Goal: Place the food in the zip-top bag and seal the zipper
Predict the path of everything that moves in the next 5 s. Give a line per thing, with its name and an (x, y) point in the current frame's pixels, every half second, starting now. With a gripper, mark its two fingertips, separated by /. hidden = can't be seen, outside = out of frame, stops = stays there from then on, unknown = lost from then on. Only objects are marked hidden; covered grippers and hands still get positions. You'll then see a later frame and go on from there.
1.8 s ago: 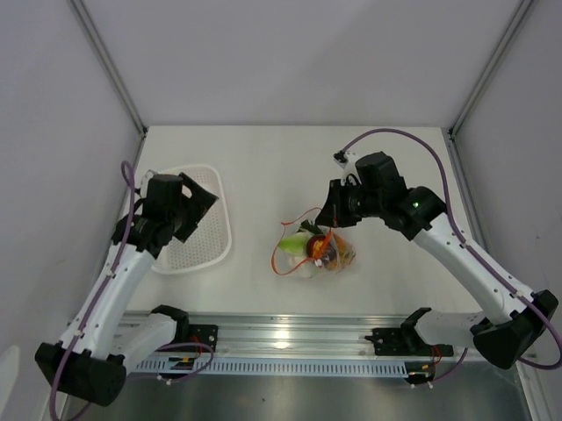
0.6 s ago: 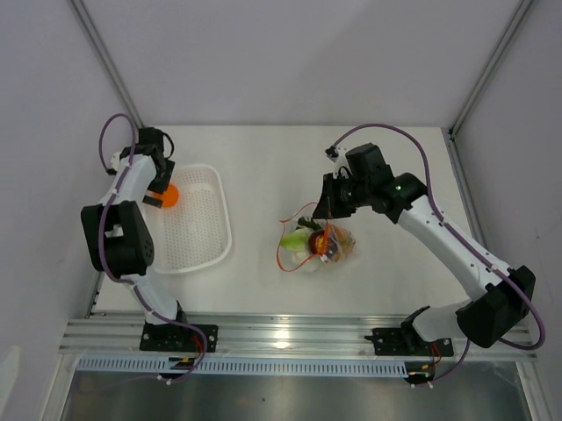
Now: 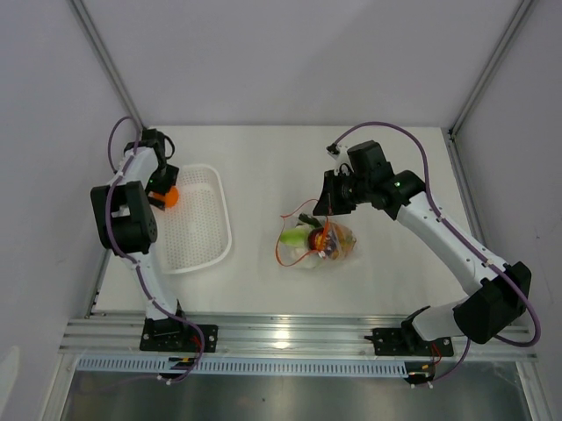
orange fruit: (166, 196) (165, 198) (180, 202) (239, 192) (294, 206) (312, 233) (316, 236) (318, 240) (318, 240) stops
clear zip-top bag of toy produce with orange zipper: (315, 237) (316, 237) (319, 235) (324, 235) (327, 239) (328, 247) (330, 250) (325, 251) stops
robot's left gripper: (163, 210)/(172, 187) (164, 208)/(170, 191) (172, 214)/(179, 196) (229, 200)/(244, 183) (288, 211)/(304, 208) (301, 238)/(319, 239) (298, 237)/(327, 238) (271, 234)/(298, 235) (272, 261)/(293, 261) (297, 261)/(297, 261) (308, 250)/(308, 250)
robot's right gripper: (315, 212)/(315, 212) (315, 212)/(315, 212) (319, 208)/(319, 208) (327, 207)/(327, 207) (333, 210)/(333, 210) (333, 221)/(333, 221) (331, 223)/(331, 223) (330, 223)/(330, 223) (329, 224)/(329, 224) (333, 225)/(333, 225) (334, 225)/(334, 225)

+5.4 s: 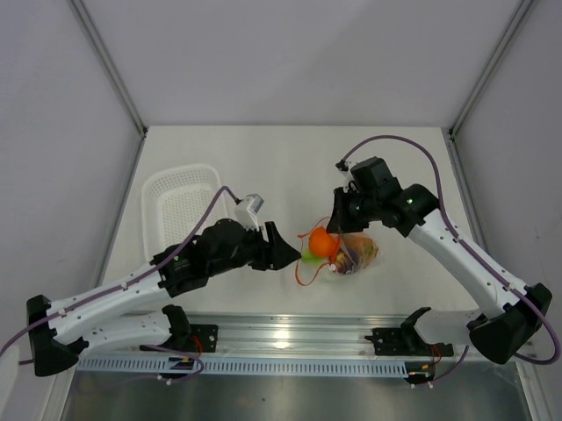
orange fruit: (324, 242) (317, 241) (323, 238) (327, 241) (323, 243) (322, 243) (308, 246) (301, 250) (299, 248) (291, 247) (293, 256)
clear zip-top bag of toy produce with orange zipper: (335, 251) (323, 253) (327, 250) (327, 260) (325, 260) (321, 261) (306, 260) (299, 263) (294, 261) (292, 258) (296, 266)
robot's left gripper: (284, 253)/(299, 254) (281, 275)/(294, 275) (307, 268)/(307, 268) (311, 249)/(311, 249) (279, 259)/(300, 262) (297, 258)/(297, 258) (286, 259)/(286, 259) (279, 262)/(279, 262) (278, 259)/(278, 259) (274, 259)/(274, 259) (243, 246)/(264, 248)
robot's right gripper: (328, 230)/(328, 230) (323, 227)/(323, 227) (330, 225)/(330, 225) (330, 233)/(330, 233) (322, 235)/(322, 235) (321, 237)/(321, 237) (322, 237)/(333, 233) (323, 262)/(339, 245) (319, 285)/(332, 270) (328, 261)/(329, 260) (320, 265)/(320, 265)

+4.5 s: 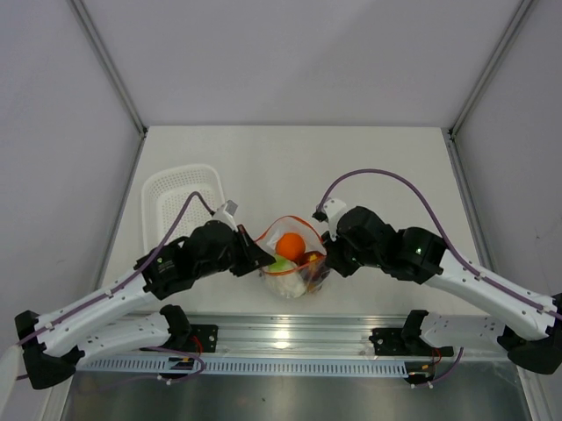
orange fruit: (291, 247) (293, 256) (296, 256) (298, 258) (300, 257) (301, 255) (301, 252) (298, 251) (296, 252) (289, 256) (287, 257)
clear zip-top bag of toy produce with orange zipper: (292, 258) (296, 267) (299, 267) (301, 270) (301, 272) (301, 272) (303, 271) (302, 271) (299, 272) (294, 274) (291, 275)
robot's left gripper: (274, 259)/(274, 259) (243, 246)/(264, 248) (290, 232)/(298, 269) (318, 243)/(312, 283) (325, 241)/(317, 277) (319, 247)/(316, 265) (311, 262)/(311, 262) (308, 257)/(308, 257) (307, 256)/(307, 256) (298, 244)/(305, 261) (297, 231)/(305, 249)
robot's right gripper: (328, 261)/(329, 260) (320, 265)/(320, 265) (315, 265)/(315, 265) (316, 269)/(316, 268) (317, 269)/(318, 269) (321, 265)/(321, 264) (317, 261)/(326, 253) (326, 267)/(335, 260) (313, 258)/(318, 254) (311, 257)/(311, 257) (309, 260)/(309, 260)

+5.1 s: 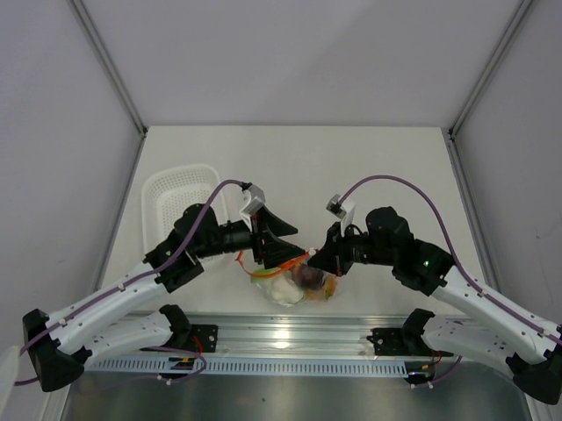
orange fruit: (287, 257) (287, 257) (287, 257) (287, 257) (288, 255) (285, 257) (282, 258) (276, 256) (268, 252) (268, 256) (268, 260)
clear zip-top bag of toy produce with orange zipper: (291, 275) (291, 275) (291, 275) (291, 274) (292, 273) (288, 273) (284, 273) (277, 271) (270, 268) (271, 272) (272, 277)
robot's left gripper: (298, 231)/(305, 249) (307, 241)/(311, 257) (313, 250)/(315, 262) (316, 255)/(316, 255) (315, 250)/(315, 250) (306, 252)/(306, 252) (307, 257)/(307, 257) (305, 257)/(305, 258) (287, 249)/(287, 249) (293, 257)/(294, 257) (293, 258)/(293, 258)
robot's right gripper: (308, 261)/(308, 261) (307, 264)/(307, 264) (307, 264)/(307, 264) (308, 264)/(308, 264) (310, 257)/(310, 257) (311, 255)/(311, 255) (303, 266)/(304, 264) (303, 262)/(303, 262) (308, 250)/(308, 250) (294, 267)/(297, 260) (287, 273)/(287, 273)

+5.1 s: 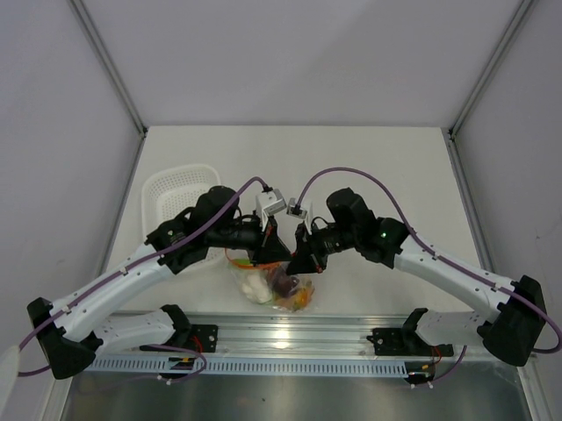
orange fruit: (268, 261) (269, 254) (269, 255) (268, 255) (267, 254) (268, 253) (268, 250) stops
clear zip-top bag of toy produce with orange zipper: (272, 278) (268, 271) (267, 273) (266, 273) (265, 272) (265, 269) (267, 265) stops
robot's left gripper: (292, 257)/(292, 257) (288, 250)/(288, 250) (288, 252)/(288, 252) (288, 254)/(288, 254) (286, 254)/(286, 254) (285, 250)/(285, 251) (283, 246)/(284, 246) (281, 244)/(281, 244) (277, 248)/(277, 249) (276, 253)/(276, 253) (276, 256)/(276, 256)
robot's right gripper: (286, 272)/(286, 272) (287, 255)/(287, 255) (288, 260)/(295, 251) (280, 267)/(285, 255) (276, 267)/(277, 263) (278, 258)/(278, 258) (281, 249)/(281, 249) (286, 240)/(286, 240) (290, 240)/(290, 240) (285, 248)/(290, 240) (281, 260)/(283, 254)

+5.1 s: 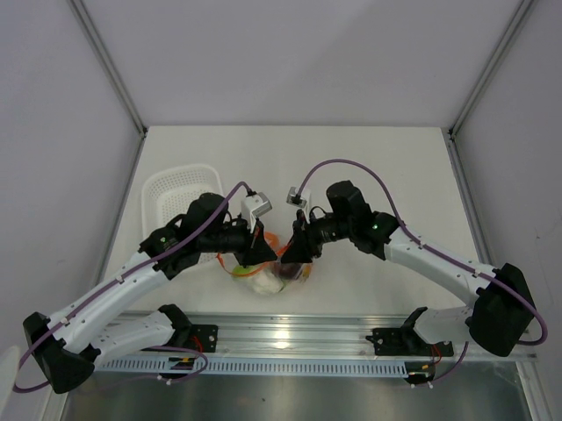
orange fruit: (267, 246) (268, 246) (266, 246) (265, 245) (271, 241) (280, 238) (289, 240) (312, 244) (344, 237) (340, 241) (340, 241)
clear zip-top bag of toy produce with orange zipper: (267, 263) (268, 263) (267, 262) (271, 259) (284, 253) (295, 249) (304, 249) (322, 246) (341, 236) stops
robot's left gripper: (276, 256)/(276, 256) (277, 257)/(277, 257) (274, 248)/(274, 248) (266, 246)/(266, 246) (263, 246)/(263, 247) (260, 250)/(260, 250) (248, 242)/(269, 258) (223, 222)/(250, 234) (238, 227)/(263, 240) (252, 229)/(276, 240) (258, 231)/(281, 241)
robot's right gripper: (281, 260)/(283, 254) (278, 258)/(278, 257) (280, 242)/(280, 242) (294, 229)/(294, 229) (316, 221)/(316, 221) (334, 216)/(334, 216) (336, 218)/(336, 218) (321, 195)/(321, 195) (348, 196)/(349, 196) (359, 195)/(389, 202) (366, 203)/(397, 211)

